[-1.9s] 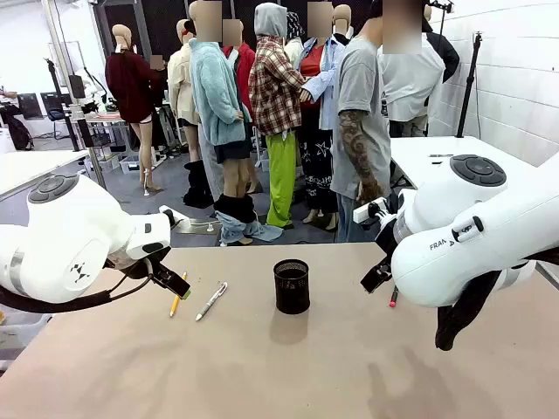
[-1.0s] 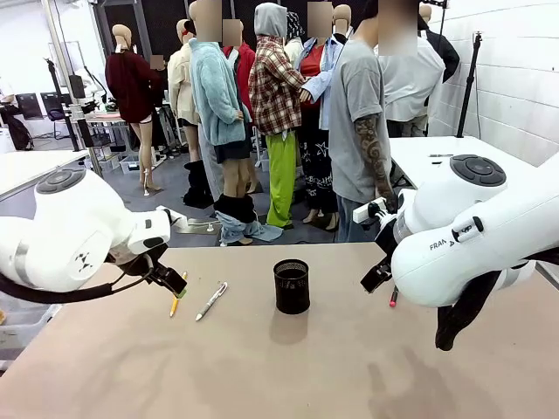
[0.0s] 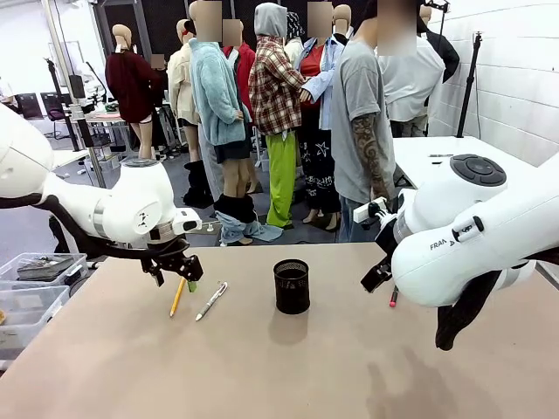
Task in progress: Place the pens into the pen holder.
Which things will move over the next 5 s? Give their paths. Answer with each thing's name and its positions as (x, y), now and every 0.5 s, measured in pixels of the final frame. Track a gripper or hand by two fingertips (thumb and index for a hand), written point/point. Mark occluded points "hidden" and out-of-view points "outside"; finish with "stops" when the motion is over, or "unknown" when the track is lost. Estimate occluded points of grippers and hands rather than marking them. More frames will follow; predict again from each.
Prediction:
yellow pencil: (178, 294) (177, 295) (177, 296) (186, 282) (204, 261) (230, 247) (257, 233) (281, 223) (294, 232) (304, 242) (303, 258)
hand on the left: (390, 203)/(386, 215) (403, 188)/(398, 195) (416, 172)/(409, 175) (428, 164)/(429, 165) (437, 158)/(446, 160) (431, 145)/(438, 149) (425, 132)/(429, 139) (420, 122)/(423, 130) (420, 123)/(424, 131) (421, 126)/(427, 134) (428, 138)/(433, 144)
robot's left gripper: (193, 291)/(164, 286) (192, 293)/(167, 290) (183, 298)/(172, 296) (179, 298)/(177, 297) (206, 252)/(204, 251) (268, 195)/(266, 194) (262, 233)/(261, 232) (283, 226)/(283, 225) (307, 238)/(306, 237) (304, 246)/(303, 245) (300, 252)/(299, 250)

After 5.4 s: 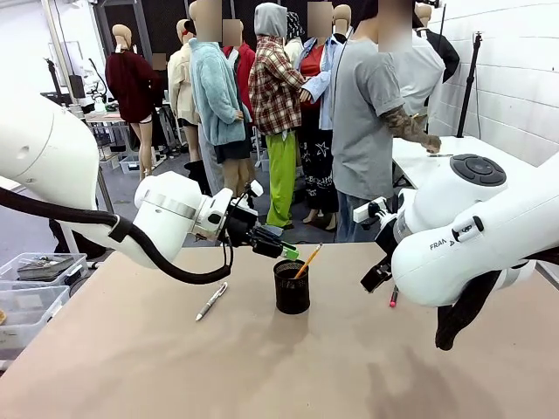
white pen with grey grip: (211, 301) (211, 301) (211, 301) (211, 301) (211, 301) (211, 301) (211, 301) (209, 301) (208, 293) (207, 279) (205, 268)
yellow pencil: hidden hidden (412, 133) (375, 137) (338, 141) (318, 136) (287, 135) (267, 143) (265, 157) (265, 173) (268, 196)
white marker with black print: (443, 155) (432, 154) (411, 134) (374, 140) (337, 145) (320, 142) (289, 144) (267, 152) (266, 166) (268, 182) (272, 207)
blue pen: hidden hidden (411, 134) (374, 139) (337, 144) (318, 141) (287, 142) (265, 151) (264, 164) (266, 180) (270, 205)
hand on the left: (433, 148)/(438, 152) (425, 155)/(431, 156) (412, 131)/(414, 138) (375, 131)/(378, 138) (338, 132)/(343, 138) (320, 127)/(327, 133) (292, 131)/(299, 141) (274, 140)/(280, 153) (271, 153)/(277, 168) (269, 167)/(277, 186) (271, 188)/(278, 212)
hand on the right: outside outside (398, 125)/(404, 137) (367, 128)/(367, 140) (336, 132)/(329, 143) (330, 150)/(324, 164) (300, 153)/(290, 169) (274, 152)/(261, 166) (280, 159)/(268, 174) (295, 169)/(288, 187) (306, 177)/(303, 197)
robot's left gripper: (297, 257)/(295, 251) (270, 240)/(264, 232) (215, 257)/(206, 247) (207, 264)/(195, 256) (223, 281)/(207, 273) (225, 292)/(208, 283) (227, 304)/(210, 295) (220, 301)/(209, 295) (216, 299)/(213, 298) (212, 277)/(210, 276) (214, 264)/(213, 263)

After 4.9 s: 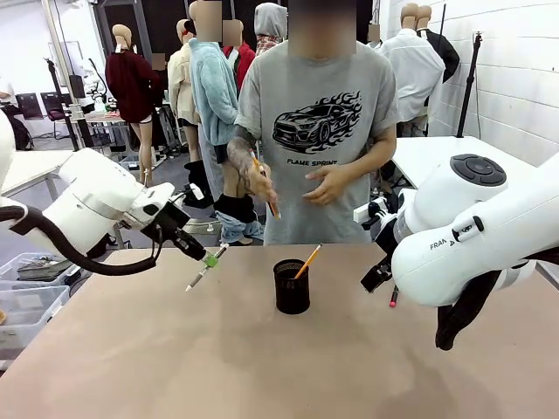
white pen with grey grip: (207, 268) (161, 260) (101, 253) (104, 243) (163, 221) (231, 214) (283, 220) (298, 237) (298, 247) (296, 254) (294, 261)
yellow pencil: (266, 185) (280, 237) (295, 264) (300, 269) stops
white marker with black print: (269, 195) (283, 246) (293, 273) (297, 278) stops
blue pen: (267, 193) (281, 245) (290, 271) (293, 277) stops
hand on the left: (268, 178)/(276, 201) (282, 220)/(287, 251) (294, 226)/(284, 255) (259, 239)/(249, 251) (241, 247)/(237, 254) (240, 245)/(235, 254) (242, 243)/(238, 252) (249, 241)/(245, 251) (254, 240)/(250, 251) stops
hand on the right: (307, 176)/(303, 196) (304, 180)/(300, 198) (301, 186)/(300, 205) (338, 227)/(342, 239) (337, 241)/(342, 251) (334, 242)/(338, 251) (337, 241)/(342, 251) (344, 239)/(349, 250) (347, 239)/(353, 250) stops
robot's left gripper: (214, 265)/(213, 263) (176, 265)/(176, 263) (97, 246)/(97, 244) (102, 246)/(103, 243) (165, 215)/(166, 212) (245, 203)/(246, 200) (289, 209)/(289, 207) (306, 232)/(306, 230) (304, 239)/(304, 237) (302, 246)/(302, 244) (302, 253)/(302, 252)

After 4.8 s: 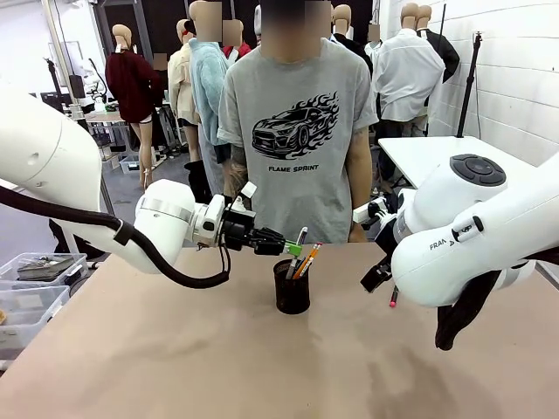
white pen with grey grip: (294, 258) (293, 265) (291, 271) stops
robot's left gripper: (302, 252)/(302, 250) (301, 254)/(301, 250) (295, 246)/(294, 239) (252, 223)/(248, 216) (203, 248)/(196, 240) (165, 262)/(155, 255) stops
robot's right gripper: (395, 268)/(368, 287) (395, 268)/(368, 287) (395, 268)/(368, 287) (395, 268)/(368, 287) (395, 268)/(368, 287) (395, 268)/(368, 287) (395, 268)/(368, 287) (408, 265)/(378, 281) (417, 268)/(384, 279) (414, 288)/(379, 294) (419, 292)/(383, 293)

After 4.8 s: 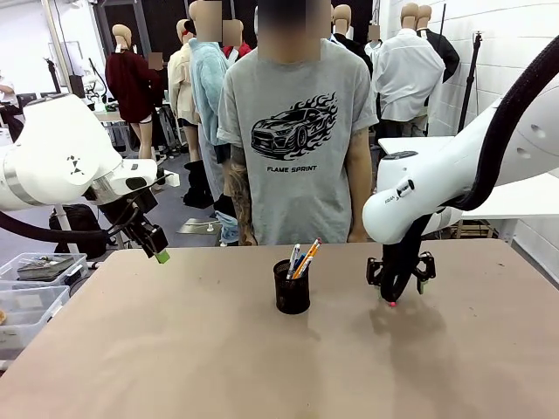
black and pink marker: (396, 290) (396, 290) (397, 290) (400, 291) (399, 290) (399, 291) (400, 294) (400, 296) (399, 296) (394, 276) (371, 236)
robot's right gripper: (418, 292)/(382, 295) (417, 294)/(384, 294) (406, 294)/(391, 294) (404, 296)/(397, 296) (407, 295)/(400, 296) (405, 297)/(399, 298) (408, 295)/(396, 297) (407, 295)/(395, 297) (401, 296)/(397, 297) (398, 284)/(393, 285) (375, 235)/(371, 235)

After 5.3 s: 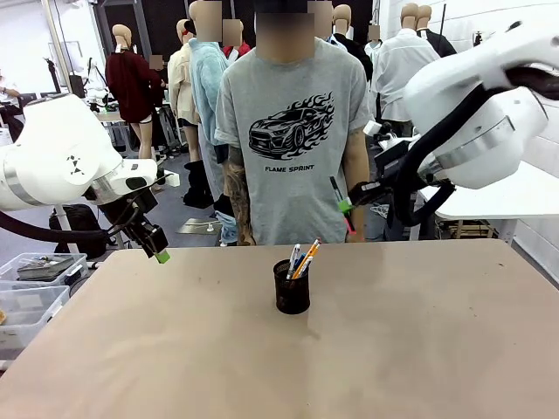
black and pink marker: (343, 206) (312, 204) (300, 207) (289, 227) (283, 245) (283, 248) (279, 256) (279, 262) (281, 278) stops
robot's right gripper: (345, 209)/(342, 209) (311, 205)/(309, 205) (302, 211)/(299, 212) (288, 229)/(286, 230) (285, 245)/(283, 246) (286, 246)/(283, 248) (281, 255)/(279, 256) (280, 255)/(277, 258) (280, 249)/(277, 252) (305, 209)/(301, 212) (389, 202)/(382, 205)

